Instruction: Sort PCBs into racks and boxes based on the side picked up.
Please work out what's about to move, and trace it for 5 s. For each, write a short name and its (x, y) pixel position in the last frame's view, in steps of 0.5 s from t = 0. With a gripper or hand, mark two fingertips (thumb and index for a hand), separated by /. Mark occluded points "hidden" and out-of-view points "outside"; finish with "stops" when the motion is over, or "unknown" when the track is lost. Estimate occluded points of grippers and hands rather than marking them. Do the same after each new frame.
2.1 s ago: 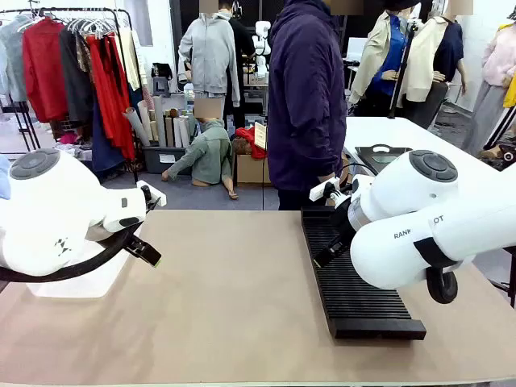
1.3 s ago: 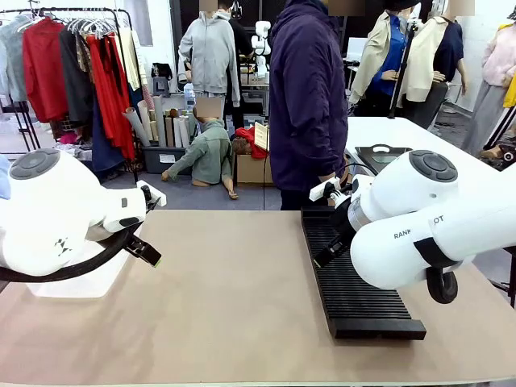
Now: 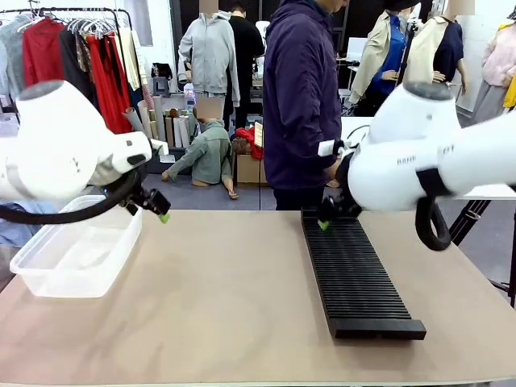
black tray with handles: hidden (396, 161) (383, 155) (336, 154) (278, 165) (241, 183) (236, 189) (239, 192) (228, 190) (223, 189) (221, 190)
green circuit board: hidden hidden hidden (324, 158) (259, 169) (223, 185) (218, 187) (221, 185) (222, 176) (218, 178) (217, 180)
green circuit board: hidden hidden hidden (342, 150) (294, 165) (263, 183) (259, 188) (262, 190) (252, 188) (246, 186) (245, 187)
hand on the left: (348, 172)/(347, 181) (399, 169)/(397, 179) (368, 163)/(364, 171) (299, 156)/(296, 165) (228, 160)/(223, 169) (228, 173)/(202, 181) (226, 175)/(203, 180) (223, 174)/(210, 176) (221, 162)/(229, 158) (220, 163)/(226, 157) (220, 165)/(224, 159)
hand on the right: outside outside (354, 125)/(360, 132) (333, 135)/(349, 140) (308, 151)/(325, 162) (284, 170)/(296, 182) (282, 174)/(292, 187) (284, 176)/(294, 189) (274, 171)/(284, 184) (269, 169)/(279, 182) (267, 170)/(278, 183)
robot's left gripper: (167, 218)/(138, 211) (168, 175)/(140, 183) (129, 134)/(114, 160) (64, 120)/(59, 154) (65, 126)/(61, 158) stops
robot's right gripper: (351, 213)/(321, 221) (346, 191)/(316, 183) (362, 178)/(348, 153) (394, 159)/(396, 125) (403, 159)/(407, 123) stops

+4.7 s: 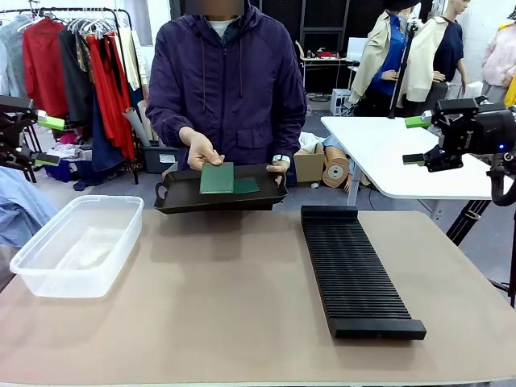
black tray with handles: (221, 189) (221, 191) (222, 194) (226, 195) (229, 194) (231, 194) (234, 195) (237, 196) stops
green circuit board: (217, 178) (218, 182) (218, 185) (217, 188) (218, 189) (216, 187) (216, 187) (218, 191) (218, 195) stops
green circuit board: (244, 185) (245, 188) (247, 191) (252, 193) (255, 193) (257, 193) (259, 193) stops
hand on the left: (219, 164)/(224, 157) (220, 166)/(225, 160) (221, 169)/(225, 163) (221, 172)/(224, 166) (222, 173)/(225, 168) (221, 172)/(224, 167) (221, 172)/(224, 167) (221, 175)/(224, 169) (221, 178)/(224, 172) stops
hand on the right: (267, 168)/(277, 181) (268, 171)/(279, 184) (269, 173)/(280, 187) (275, 176)/(285, 189) (279, 175)/(289, 189) (281, 175)/(292, 190) (284, 176)/(293, 191) (286, 177)/(296, 193) stops
robot's left gripper: (64, 127)/(59, 159) (70, 134)/(67, 167) (84, 151)/(83, 182) (108, 167)/(109, 195) (125, 172)/(130, 199) (145, 175)/(151, 201) (166, 181)/(171, 207) (187, 177)/(192, 203) (205, 183)/(210, 208) (215, 182)/(219, 204) (217, 187)/(219, 199)

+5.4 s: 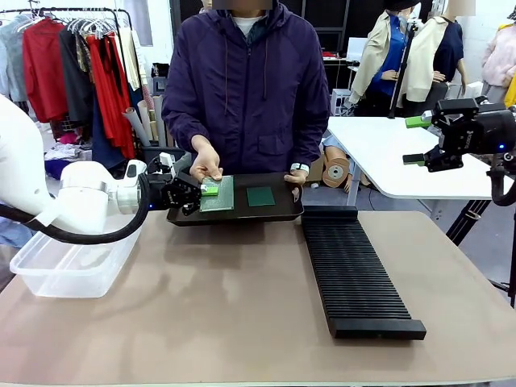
black tray with handles: (235, 198) (234, 197) (234, 197) (233, 196) (232, 195) (231, 194) (231, 193) (234, 194) (238, 195) (244, 193) (246, 192)
green circuit board: (217, 193) (216, 193) (216, 193) (216, 193) (216, 193) (216, 193) (216, 193) (206, 184) (176, 174) (127, 173) (97, 177)
green circuit board: (260, 196) (259, 195) (259, 194) (258, 193) (258, 192) (257, 192) (257, 192) (259, 193) (263, 194) (269, 193) (270, 192)
hand on the left: (218, 178)/(222, 170) (218, 178)/(221, 170) (218, 178)/(221, 170) (205, 180)/(202, 178) (191, 182)/(184, 186) (185, 181)/(175, 188) (184, 181)/(175, 188) (183, 185)/(175, 194) (185, 188)/(179, 198) (191, 185)/(186, 194) (192, 184)/(187, 193)
robot's left gripper: (218, 192)/(219, 194) (218, 193)/(218, 193) (218, 193)/(218, 193) (218, 193)/(218, 194) (218, 193)/(218, 194) (218, 193)/(218, 194) (218, 193)/(218, 194) (211, 183)/(211, 184) (181, 174)/(181, 175) (133, 171)/(133, 172) (91, 176)/(90, 177)

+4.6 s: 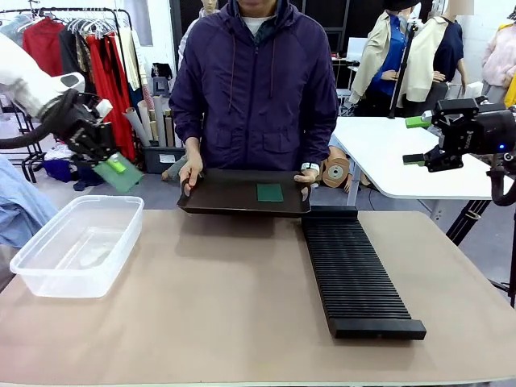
green circuit board: (118, 173) (92, 178) (84, 198) (86, 221) (92, 234) (98, 237) (98, 237) (99, 237) (99, 240) (99, 245) (99, 250)
hand on the right: (294, 178)/(305, 193) (294, 177)/(304, 192) (293, 176)/(304, 191) (293, 176)/(303, 190) (291, 179)/(303, 190) (293, 175)/(310, 176) (261, 179)/(289, 189) (259, 184)/(285, 195) (264, 186)/(284, 187) (270, 182)/(283, 187) (266, 178)/(278, 184)
robot's left gripper: (122, 173)/(121, 173) (88, 177)/(87, 177) (87, 197)/(86, 197) (90, 219)/(89, 219) (94, 234)/(93, 235) (101, 235)/(101, 236) (102, 235)/(101, 236) (101, 236)/(101, 236) (101, 236)/(99, 236) (106, 234)/(93, 241) (107, 224)/(84, 235)

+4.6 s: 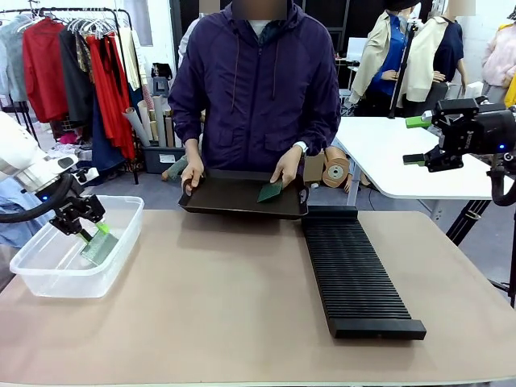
black tray with handles: (244, 194) (240, 194) (236, 194) (232, 191) (230, 185) (230, 181) (231, 181) (233, 181) (229, 181) stops
green circuit board: (99, 246) (99, 251) (98, 255) stops
green circuit board: (270, 191) (265, 188) (261, 186) (256, 182) (252, 169) (248, 160) (242, 165) (236, 169) (235, 170) stops
hand on the left: (194, 185)/(189, 193) (190, 186)/(184, 195) (185, 187)/(179, 196) (181, 186)/(175, 195) (179, 181)/(173, 191) (178, 177)/(173, 187) (179, 177)/(173, 186) (179, 176)/(174, 186) (176, 176)/(172, 185) (174, 176)/(168, 187) (172, 177)/(167, 188)
hand on the right: (271, 181)/(282, 187) (265, 177)/(276, 183) (259, 173)/(271, 178) (254, 168)/(267, 174) (250, 157)/(263, 163) (245, 149)/(259, 155) (240, 151)/(255, 159) (235, 153)/(250, 162) stops
robot's left gripper: (107, 233)/(91, 241) (107, 222)/(83, 233) (109, 222)/(83, 230) (108, 220)/(81, 229) (108, 190)/(88, 208) (96, 152)/(93, 181) (93, 143)/(98, 173) (93, 144)/(98, 174) (93, 144)/(98, 174) (93, 144)/(98, 174) (98, 144)/(103, 173)

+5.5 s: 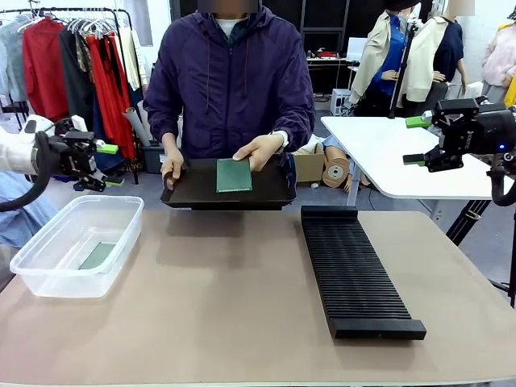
green circuit board: (234, 175) (235, 177) (235, 179) (234, 182) stops
robot's left gripper: (118, 153)/(124, 181) (140, 164)/(146, 190) (166, 168)/(170, 193) (185, 175)/(189, 200) (208, 176)/(212, 201) (220, 175)/(224, 199) (227, 175)/(232, 199) (230, 178)/(234, 196) (234, 182)/(235, 187) (235, 185)/(235, 185) (235, 186)/(235, 187)

